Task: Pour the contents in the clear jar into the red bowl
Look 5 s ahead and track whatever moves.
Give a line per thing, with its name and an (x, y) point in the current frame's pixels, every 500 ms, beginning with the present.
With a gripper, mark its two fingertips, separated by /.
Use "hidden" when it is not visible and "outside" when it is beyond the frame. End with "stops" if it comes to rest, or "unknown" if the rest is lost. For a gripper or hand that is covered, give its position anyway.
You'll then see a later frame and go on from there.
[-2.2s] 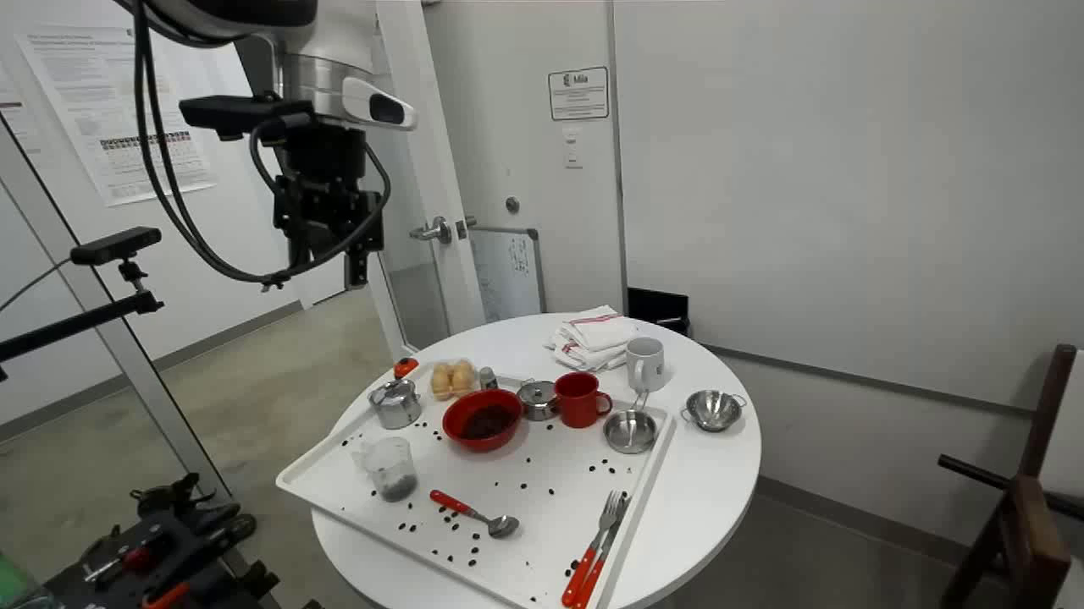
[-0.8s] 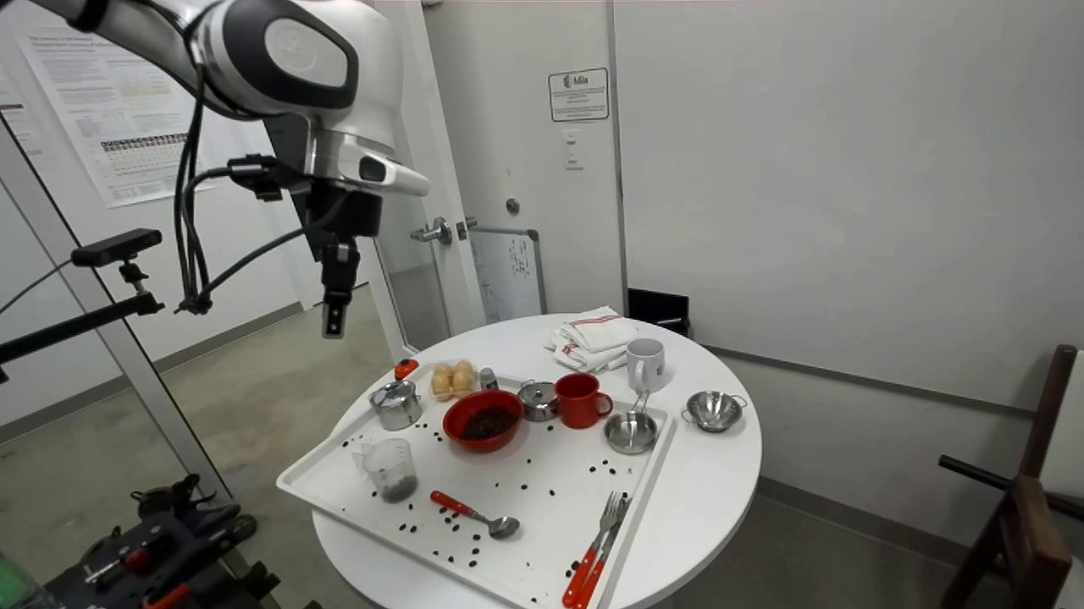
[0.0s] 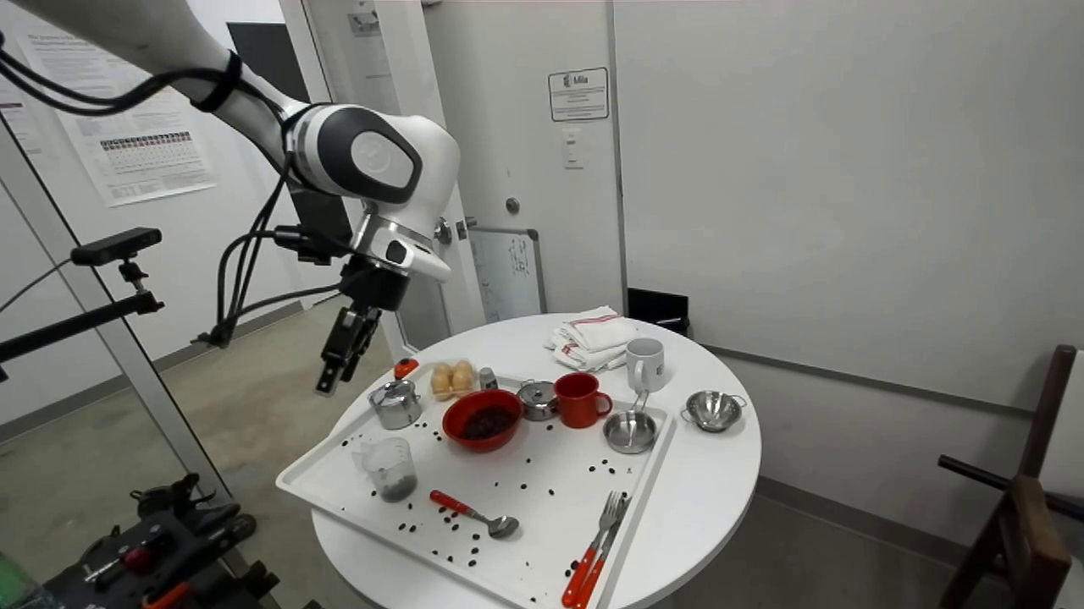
gripper: (327, 395)/(345, 382) (292, 368)/(331, 365) (294, 353)/(341, 355) (328, 347)/(377, 348) (328, 346)/(377, 347) (328, 346)/(378, 347) (327, 377)/(377, 375) (331, 395)/(377, 385) (346, 400)/(394, 391) (353, 393)/(401, 381) (330, 408)/(378, 395)

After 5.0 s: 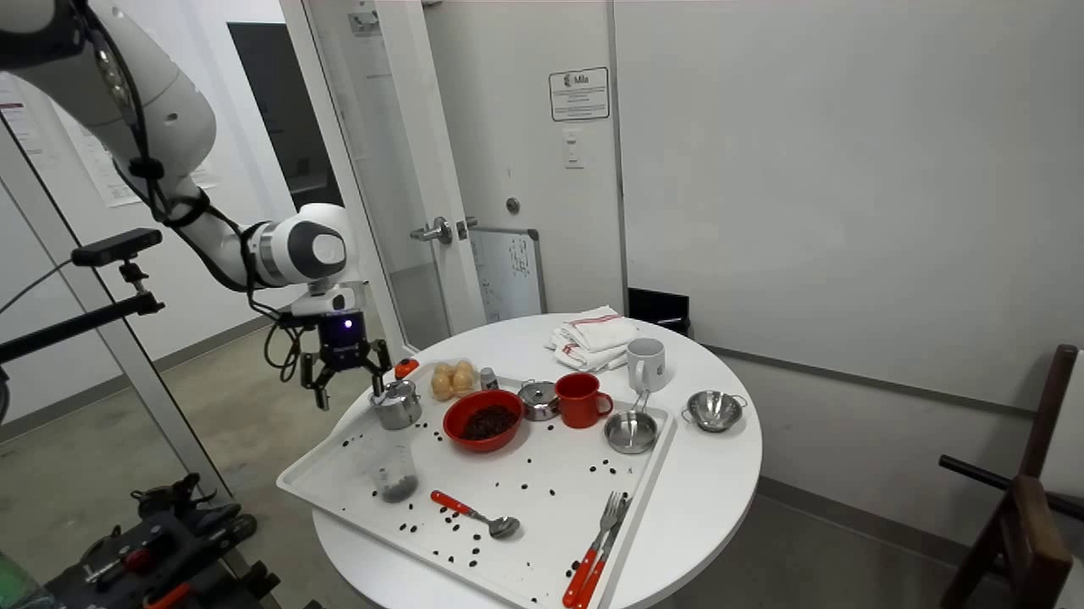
clear plastic measuring jar: (390, 469) (390, 469) (390, 469) (390, 467) (391, 453) (395, 413) (402, 368) (428, 340) (439, 358) (445, 370) (432, 365)
dark coffee beans: (398, 487) (398, 487) (398, 487) (396, 486) (394, 474) (398, 435) (403, 390) (429, 361) (437, 376) (438, 385) (422, 378)
gripper: (330, 408)/(378, 395) (337, 441)/(382, 426) (354, 462)/(391, 444) (367, 466)/(384, 457) (367, 454)/(376, 450) (373, 412)/(383, 408) (377, 366)/(387, 363) (405, 338)/(415, 336) (416, 354)/(424, 351) (414, 360)/(421, 356) (399, 350)/(406, 346)

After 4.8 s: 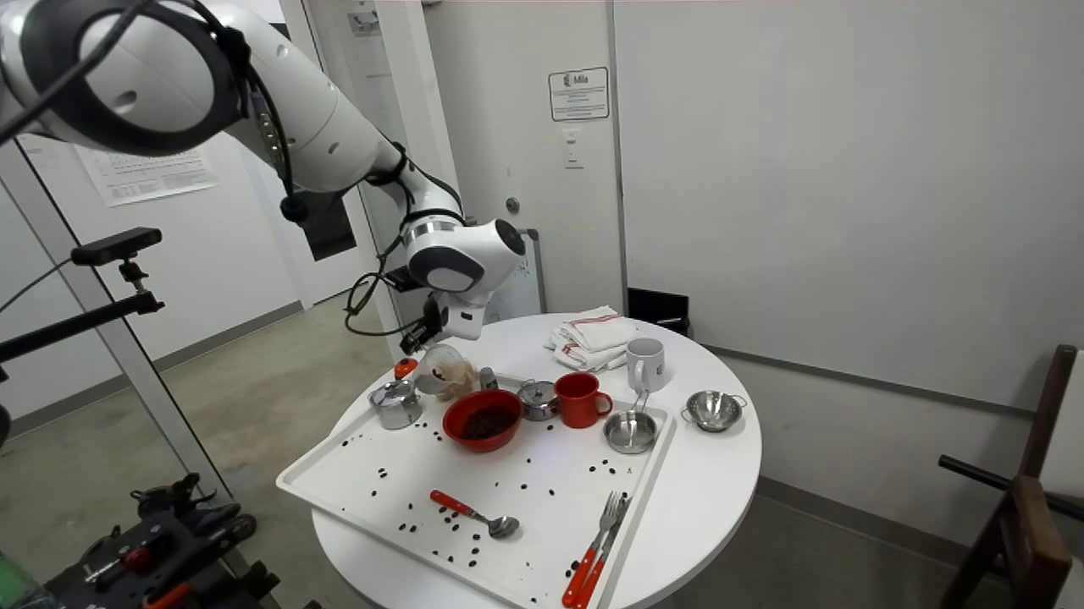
clear plastic measuring jar: (440, 370) (420, 358) (407, 353) (395, 349) (397, 341) (400, 334) (400, 332) (416, 332) (406, 343) (409, 341) (418, 359)
dark coffee beans: (430, 384) (410, 370) (397, 363) (385, 357) (391, 351) (398, 346) (406, 343) (480, 416) stops
gripper: (406, 356)/(413, 351) (392, 339)/(399, 334) (388, 332)/(395, 328) (369, 328)/(375, 323) (391, 320)/(395, 314) (387, 310)/(391, 304) (388, 304)/(392, 298) (402, 307)/(406, 301) (390, 318)/(394, 314) (380, 320)/(384, 317) (397, 333)/(404, 331)

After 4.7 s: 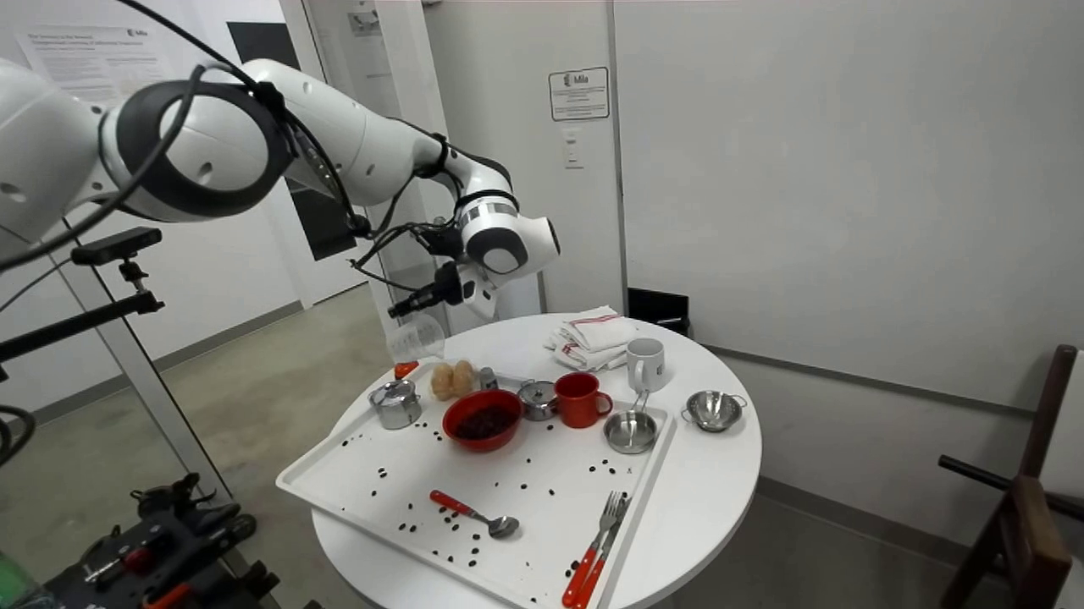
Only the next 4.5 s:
clear plastic measuring jar: (415, 340) (421, 375) (400, 394) (378, 413) (383, 438) (379, 452) stops
gripper: (388, 319)/(394, 317) (399, 351)/(407, 350) (380, 374)/(390, 375) (376, 388)/(387, 392) (395, 417)/(404, 422) (400, 436)/(407, 443) (396, 421)/(414, 443) (389, 381)/(417, 412) (357, 343)/(393, 371) (365, 343)/(405, 368)

